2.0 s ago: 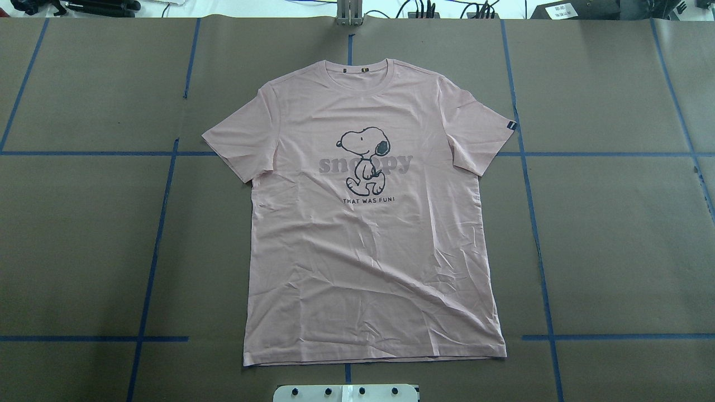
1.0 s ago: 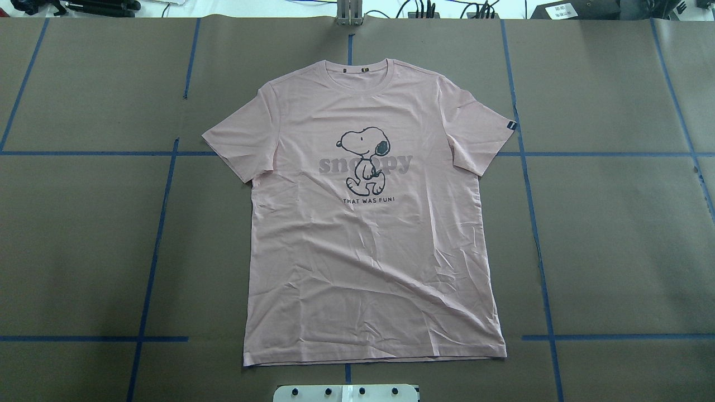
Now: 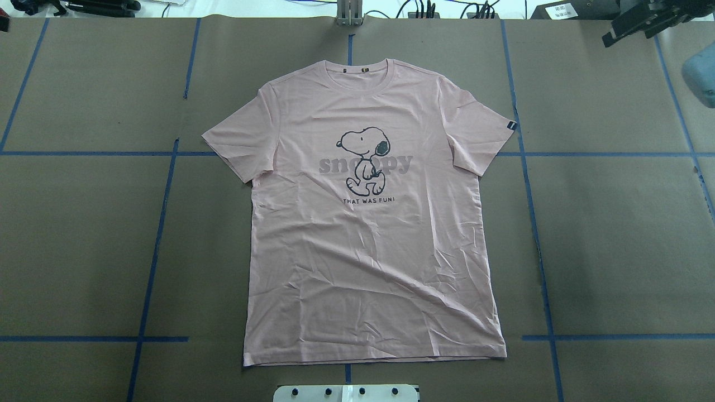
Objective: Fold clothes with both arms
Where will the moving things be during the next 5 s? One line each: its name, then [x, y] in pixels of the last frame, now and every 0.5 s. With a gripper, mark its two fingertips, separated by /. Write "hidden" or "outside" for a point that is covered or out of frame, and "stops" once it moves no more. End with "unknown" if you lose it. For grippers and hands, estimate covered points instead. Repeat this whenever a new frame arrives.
robot's left gripper: outside/[7, 24] [76, 51]/[114, 60] [101, 59]/[139, 67] [103, 60]/[141, 69] [104, 61]/[142, 70] [104, 61]/[141, 70] [104, 60]/[142, 69] [103, 61]/[141, 70] [105, 62]/[143, 71] [135, 82]/[174, 87] [177, 117]/[209, 115]
robot's right gripper: [616, 45]/[654, 35] [529, 57]/[568, 55] [495, 102]/[523, 102] [497, 122]/[519, 121] [500, 125]/[520, 125] [503, 125]/[515, 125] [498, 115]/[499, 115] [442, 106]/[443, 106] [413, 119]/[423, 120] [420, 88]/[460, 84] [486, 70]/[526, 63]

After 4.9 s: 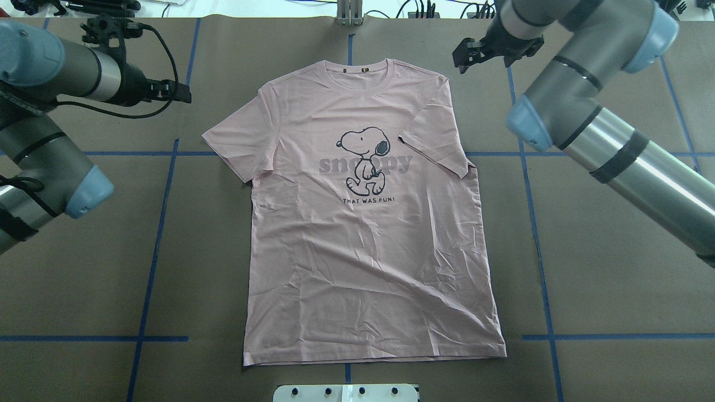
robot's left gripper: [171, 112]/[205, 110] [190, 127]/[212, 125] [194, 130]/[215, 128] [203, 134]/[222, 132] [208, 134]/[219, 133] [207, 135]/[218, 134] [206, 135]/[216, 135] [211, 135]/[211, 135] [222, 124]/[223, 124] [265, 106]/[266, 106] [293, 108]/[294, 108]
robot's right gripper: [480, 70]/[521, 63] [495, 71]/[534, 64] stops

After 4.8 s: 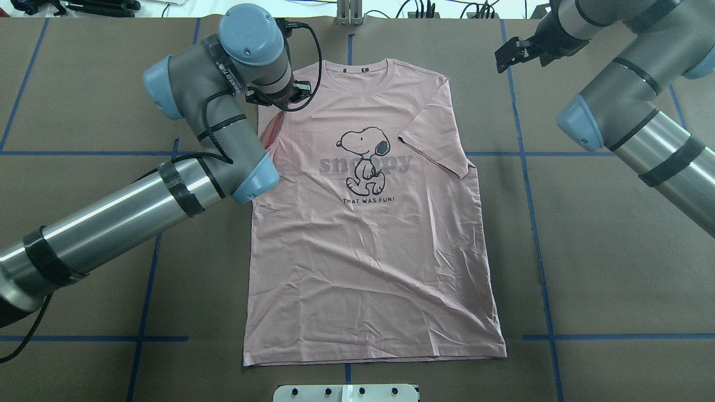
robot's left gripper: [286, 106]/[286, 106] [296, 111]/[298, 110] [300, 124]/[329, 123] [283, 190]/[325, 190] [264, 280]/[307, 278] [243, 348]/[283, 343] [236, 361]/[270, 357] [244, 365]/[265, 363] [253, 365]/[257, 365] stops
robot's right gripper: [500, 69]/[539, 63] [499, 70]/[539, 64] [487, 83]/[527, 80] [465, 163]/[507, 166] [464, 276]/[508, 280] [483, 333]/[525, 335] [488, 337]/[529, 338] [487, 337]/[529, 338] [487, 337]/[529, 338] [487, 337]/[529, 338] [487, 345]/[525, 349]

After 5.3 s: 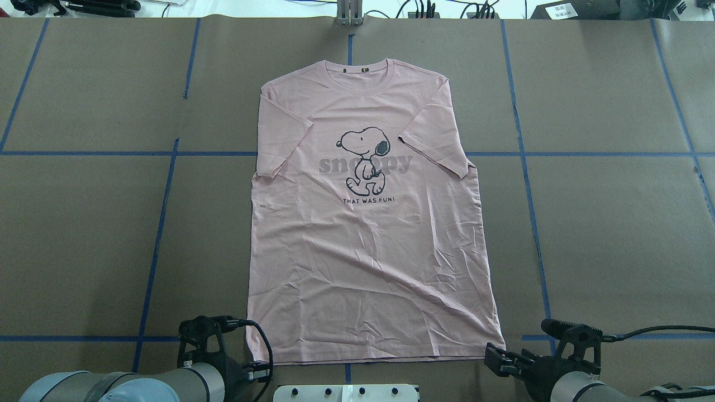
pink Snoopy T-shirt: [369, 218] [369, 218] [369, 218] [369, 218] [369, 218] [367, 223] [358, 248] [352, 256] [348, 213] [341, 201] [338, 193]
robot's left gripper: [260, 364]/[260, 364] [262, 366]/[262, 366] [262, 366]/[263, 366] [263, 366]/[263, 366] [263, 366]/[264, 366] [262, 369]/[263, 369] [220, 394]/[220, 394] [232, 338]/[233, 338] [237, 217]/[238, 217] [211, 158]/[211, 158] [216, 136]/[217, 136]
robot's right gripper: [487, 347]/[520, 353] [488, 348]/[518, 353] [490, 348]/[517, 353] [484, 347]/[505, 351] [487, 341]/[500, 344] [495, 329]/[496, 329] [517, 332]/[518, 332] [493, 299]/[495, 299] [453, 196]/[453, 196] [443, 135]/[444, 135] [430, 116]/[430, 116]

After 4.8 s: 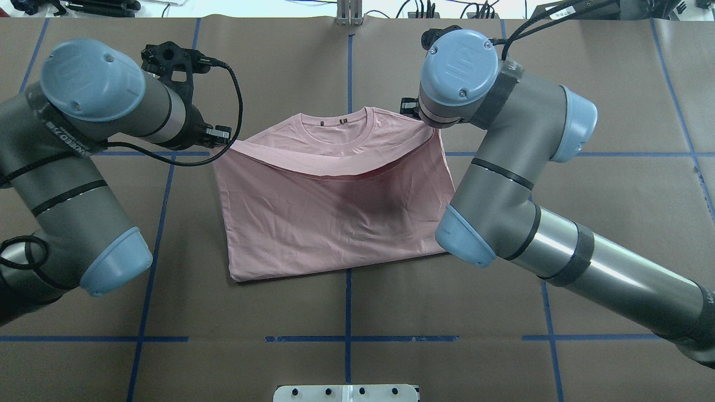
robot's left gripper: [212, 143]/[212, 143] [221, 135]/[222, 135] [222, 138]/[222, 138] [215, 135]/[233, 138] [193, 154]/[234, 159] [203, 220]/[242, 217] [223, 262]/[253, 257] [226, 268]/[250, 264] [229, 271]/[250, 267] [238, 272]/[247, 271] [238, 269]/[239, 268]
robot's right gripper: [436, 122]/[437, 122] [432, 112]/[432, 112] [433, 112]/[434, 112] [426, 112]/[444, 112] [427, 109]/[467, 104] [441, 119]/[483, 114] stops

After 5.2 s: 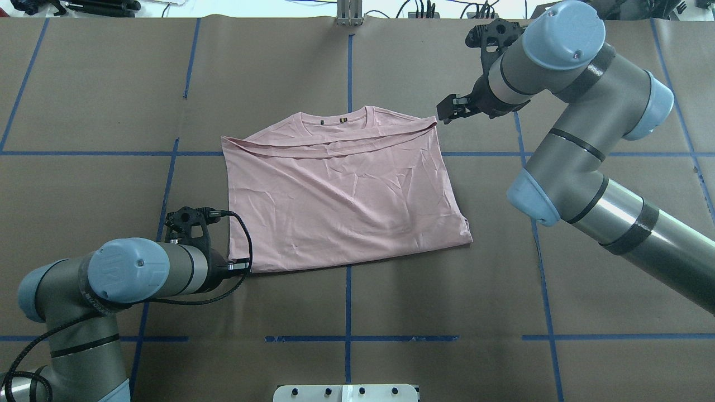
pink Snoopy T-shirt: [341, 192] [326, 182] [301, 170] [263, 141] [249, 131] stops
robot's left gripper: [232, 259]/[233, 259] [188, 195]/[188, 195] [173, 108]/[173, 108] [155, 51]/[156, 51] [136, 49]/[164, 57] [138, 49]/[175, 61] [144, 52]/[181, 64] [148, 56]/[185, 67] stops
robot's right gripper: [446, 120]/[488, 115] [446, 120]/[488, 115] [446, 120]/[488, 115] [445, 120]/[486, 116] [391, 131]/[430, 139] [331, 148]/[361, 159] [325, 162]/[350, 171] [319, 164]/[342, 171] [319, 174]/[340, 181] [322, 177]/[341, 183] [324, 178]/[342, 183]

